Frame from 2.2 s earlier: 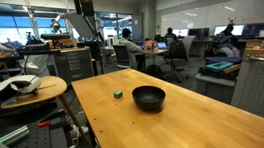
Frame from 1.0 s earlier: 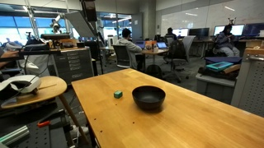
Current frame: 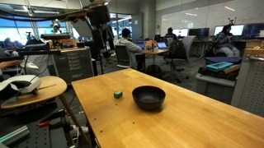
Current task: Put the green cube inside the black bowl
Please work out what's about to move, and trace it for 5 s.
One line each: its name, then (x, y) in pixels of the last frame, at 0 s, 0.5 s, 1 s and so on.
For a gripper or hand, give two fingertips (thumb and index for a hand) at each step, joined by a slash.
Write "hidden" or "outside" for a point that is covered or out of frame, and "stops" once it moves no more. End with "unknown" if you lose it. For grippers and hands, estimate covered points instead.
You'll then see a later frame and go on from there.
operator's hand: (16, 61)/(22, 62) (20, 61)/(26, 62) (22, 62)/(28, 64) (21, 65)/(27, 67) (19, 68)/(25, 70) (17, 69)/(23, 71) (16, 69)/(21, 72) (15, 67)/(21, 69) (14, 63)/(20, 65) (16, 61)/(22, 63) (20, 61)/(26, 62)
gripper: (108, 58)/(113, 51) (108, 69)/(115, 63) (112, 73)/(119, 67) (117, 78)/(123, 71) (122, 82)/(127, 74) (122, 90)/(128, 82) (118, 95)/(124, 87) (114, 97)/(120, 90) (114, 98)/(119, 90) (113, 97)/(119, 89) (114, 96)/(119, 88)

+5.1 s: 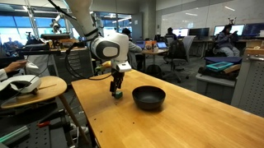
green cube: (118, 95) (119, 94) (120, 93) (127, 86) (134, 78) (142, 74) (149, 80) (151, 89) (151, 94) (150, 97) (150, 97)
operator's hand: (21, 61)/(27, 62) (19, 61)/(24, 62) (14, 61)/(20, 63) (23, 61)/(28, 63) (31, 62)/(37, 63) (38, 64)/(44, 66) (40, 69)/(45, 71) (38, 73)/(43, 74) (35, 70)/(41, 71) (32, 65)/(37, 67) (26, 56)/(31, 58)
gripper: (114, 96)/(119, 89) (118, 96)/(120, 92) (118, 96)/(121, 92) (120, 93)/(123, 89) (127, 81)/(131, 77) (140, 78)/(144, 74) (146, 85)/(150, 80) (149, 93)/(152, 89) (149, 99)/(153, 95) (149, 98)/(155, 90) (144, 93)/(150, 85)

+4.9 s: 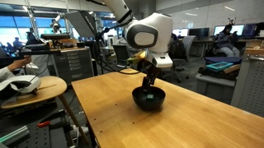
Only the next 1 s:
operator's hand: (26, 57)/(31, 59) (20, 52)/(25, 54) (16, 49)/(21, 51)
gripper: (145, 94)/(151, 85) (136, 89)/(139, 81) (130, 81)/(131, 75)

